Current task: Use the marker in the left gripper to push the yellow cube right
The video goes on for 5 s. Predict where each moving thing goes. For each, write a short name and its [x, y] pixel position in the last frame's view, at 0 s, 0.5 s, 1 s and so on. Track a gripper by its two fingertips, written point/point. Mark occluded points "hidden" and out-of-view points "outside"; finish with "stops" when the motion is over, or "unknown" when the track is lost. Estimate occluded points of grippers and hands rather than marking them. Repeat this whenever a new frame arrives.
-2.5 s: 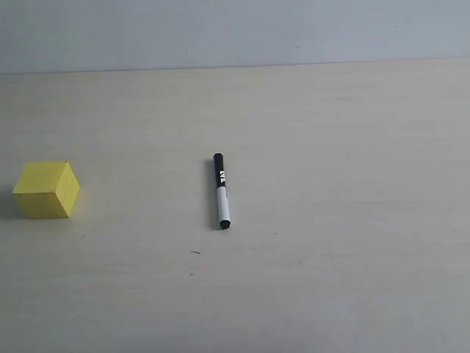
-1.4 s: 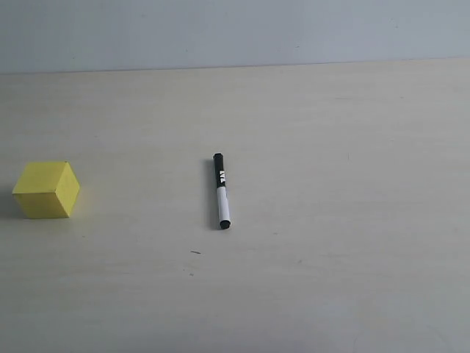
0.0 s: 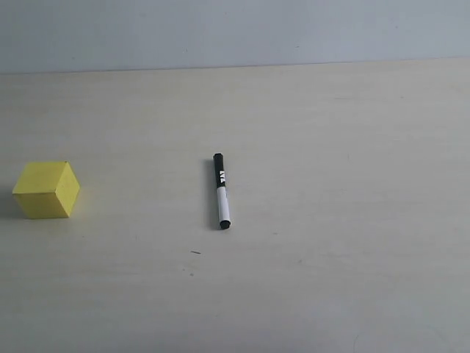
black and white marker: [222, 191] [222, 191] [222, 191] [222, 191] [222, 191] [221, 191] [201, 147] [173, 82] hidden hidden hidden
robot's left gripper: outside [89, 94]/[89, 94] [218, 179]/[219, 179] [215, 197]/[224, 197] [208, 201]/[236, 202] [215, 207]/[234, 208] [202, 193]/[216, 196] [54, 63]/[71, 71] outside outside outside

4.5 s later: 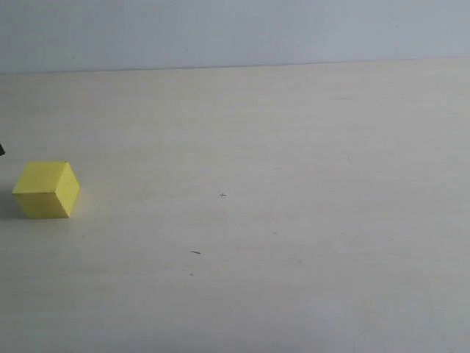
black and white marker: hidden hidden [3, 196] [3, 193] [4, 189] [4, 193] [9, 194] [18, 186] [28, 184] [33, 186] [39, 187]
yellow cube: [46, 190] [46, 190] [46, 190] [46, 190] [46, 190] [54, 189] [86, 188] [95, 189] [133, 190] [150, 189] [166, 188]
robot's left gripper: outside outside outside outside outside outside outside [26, 181]/[20, 193] outside [49, 187]/[43, 199] [37, 185]/[31, 197]

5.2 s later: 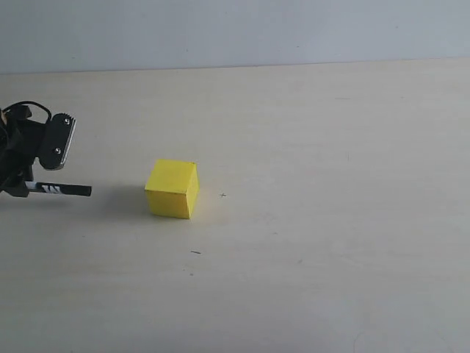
black and white marker: [41, 188] [85, 182] [118, 187] [135, 191] [152, 180] [164, 168] [157, 170] [177, 186] [126, 185] [126, 190] [148, 193]
yellow cube: [173, 188] [191, 191] [219, 196] [229, 191] [247, 183] [252, 181] [259, 181] [267, 183] stops
robot's left gripper: [25, 185]/[20, 197] [119, 183]/[113, 195] [67, 181]/[61, 194] [135, 178]/[132, 191] [138, 173]/[137, 186] [166, 167]/[166, 180] [133, 167]/[134, 179] [166, 181]/[165, 195] [106, 184]/[106, 197] [105, 190]/[105, 203] [134, 194]/[134, 207]

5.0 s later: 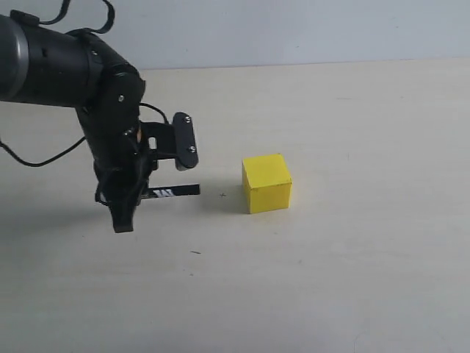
black and white marker: [148, 193] [199, 184] [232, 191] [242, 189] [233, 181] [233, 176] [233, 172] [221, 176] [218, 172] [218, 165] [217, 158]
yellow cube: [267, 183] [289, 180] [315, 179] [326, 179] [333, 178] [345, 178] [357, 177] stops
robot's left gripper: [134, 194]/[134, 207] [195, 190]/[195, 203] [223, 183]/[223, 196] [191, 185]/[192, 198] [243, 188]/[244, 201] [213, 177]/[219, 189] [218, 178]/[229, 185] [210, 194]/[224, 195] [217, 186]/[231, 185] [207, 185]/[221, 184] [212, 174]/[226, 173]

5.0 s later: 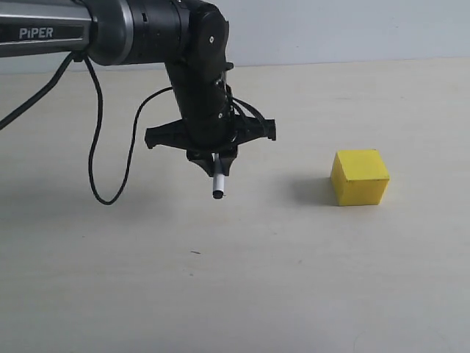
black and white marker: [217, 158] [217, 175] [217, 190] [221, 192] stops
robot's left gripper: [212, 174]/[226, 173] [209, 203]/[223, 202] [212, 207]/[225, 207] [195, 208]/[241, 207] [201, 172]/[248, 175] [198, 127]/[199, 127] [158, 145]/[159, 145] [98, 142]/[98, 143] [98, 142]/[98, 143] outside outside

